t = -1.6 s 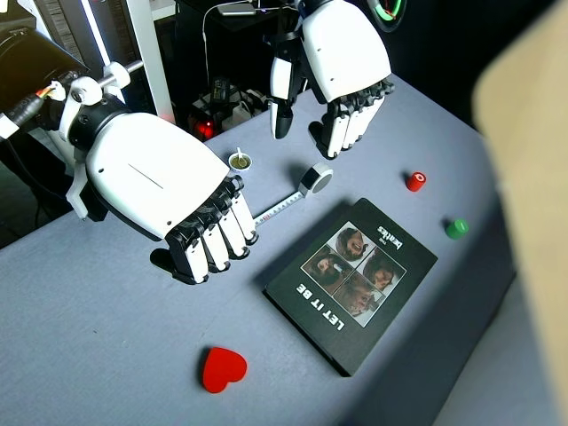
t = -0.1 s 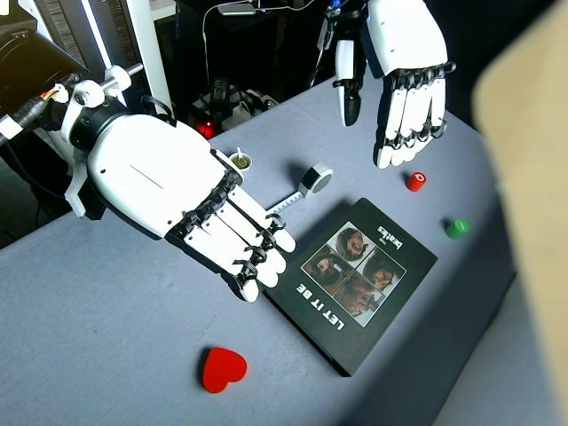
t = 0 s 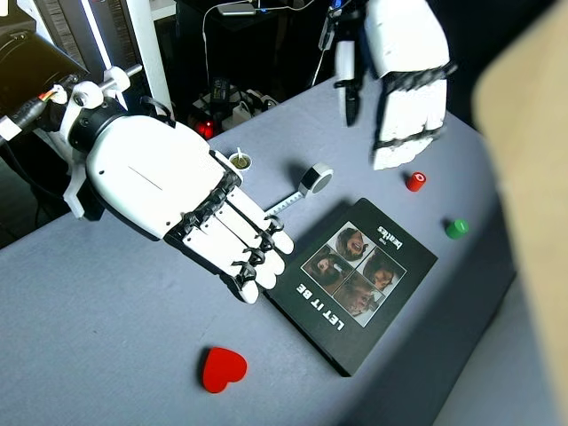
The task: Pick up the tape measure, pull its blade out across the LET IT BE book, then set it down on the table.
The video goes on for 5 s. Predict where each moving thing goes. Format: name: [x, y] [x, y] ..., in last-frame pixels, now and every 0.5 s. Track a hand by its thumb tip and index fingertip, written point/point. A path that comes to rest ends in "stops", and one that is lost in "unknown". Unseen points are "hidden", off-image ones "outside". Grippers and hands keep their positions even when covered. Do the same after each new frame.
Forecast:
right robot hand: [350, 121]/[378, 164] [348, 120]/[378, 161] [347, 120]/[377, 157] [305, 124]/[319, 166] [305, 133]/[324, 168] [309, 143]/[331, 170] [309, 149]/[330, 174] [312, 156]/[334, 180] [312, 158]/[332, 182] [310, 161]/[329, 184] [303, 165]/[321, 187]

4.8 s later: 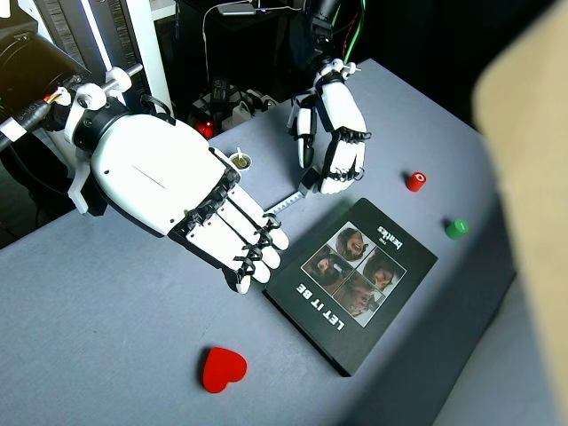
small grey tape measure: [313, 180] [310, 177] [307, 174] [311, 167] [319, 158] [359, 164] [385, 171] [401, 168] [407, 164] [403, 166] [401, 166]
left robot hand: [228, 202]/[283, 246] [228, 202]/[283, 245] [229, 202]/[284, 244] [241, 193]/[298, 235] [262, 180]/[322, 220] [307, 192]/[348, 229] [333, 213]/[359, 253] [353, 226]/[382, 264] [362, 235]/[390, 266] [352, 240]/[377, 273] [347, 241]/[369, 273]
right robot hand: [305, 164]/[323, 187] [302, 167]/[318, 188] [298, 169]/[313, 188] [301, 164]/[317, 184] [309, 155]/[325, 178] [345, 160]/[364, 187] [368, 166]/[389, 196] [383, 160]/[403, 195] [388, 156]/[412, 190] [385, 161]/[407, 191] [383, 162]/[404, 192]

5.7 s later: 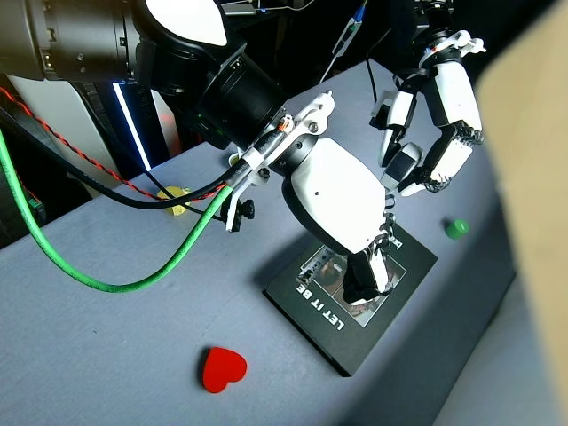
left robot hand: [347, 240]/[367, 271] [343, 243]/[346, 253] [339, 243]/[343, 252] [328, 256]/[332, 265] [324, 270]/[328, 279] [319, 283]/[322, 293] [312, 296]/[316, 307] [307, 317]/[312, 328] [302, 333]/[306, 345] [293, 352]/[298, 363] [288, 362]/[292, 374]

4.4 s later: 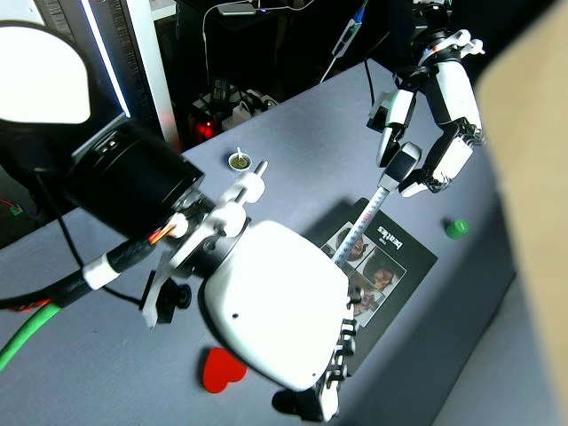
small grey tape measure: [399, 166] [399, 166] [399, 166] [399, 166] [396, 167] [394, 170] [391, 175] [401, 181] [412, 185] stops
left robot hand: [295, 350]/[299, 361] [289, 360]/[293, 372] [283, 371]/[288, 383] [277, 382]/[282, 394] [273, 377]/[279, 390] [286, 302]/[357, 373] [282, 250]/[359, 339] [272, 238]/[332, 342] [283, 213]/[341, 304] [285, 206]/[344, 292] [286, 205]/[343, 291]
right robot hand: [381, 163]/[403, 193] [380, 163]/[403, 193] [380, 163]/[402, 193] [379, 163]/[402, 193] [377, 164]/[399, 193] [377, 165]/[397, 193] [376, 170]/[394, 195] [387, 175]/[402, 201] [397, 179]/[413, 204] stops

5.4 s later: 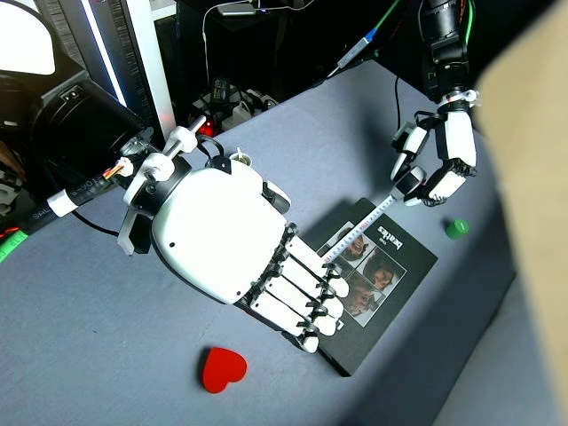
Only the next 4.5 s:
small grey tape measure: [408, 183] [408, 183] [396, 161] [370, 152] [353, 158] [350, 168] [352, 177] [354, 182] stops
left robot hand: [284, 207]/[343, 290] [282, 209]/[342, 289] [276, 202]/[337, 278] [268, 200]/[332, 263] [263, 200]/[327, 256] [263, 200]/[325, 255] [263, 198]/[325, 253] [262, 198]/[314, 250] [256, 204]/[268, 242] [250, 204]/[259, 229]
right robot hand: [395, 177]/[409, 201] [395, 177]/[409, 201] [382, 154]/[398, 181] [357, 146]/[371, 172] [341, 151]/[353, 176] [343, 154]/[362, 183] [355, 149]/[384, 186] [379, 151]/[415, 188] [398, 174]/[425, 194] [375, 184]/[398, 188]

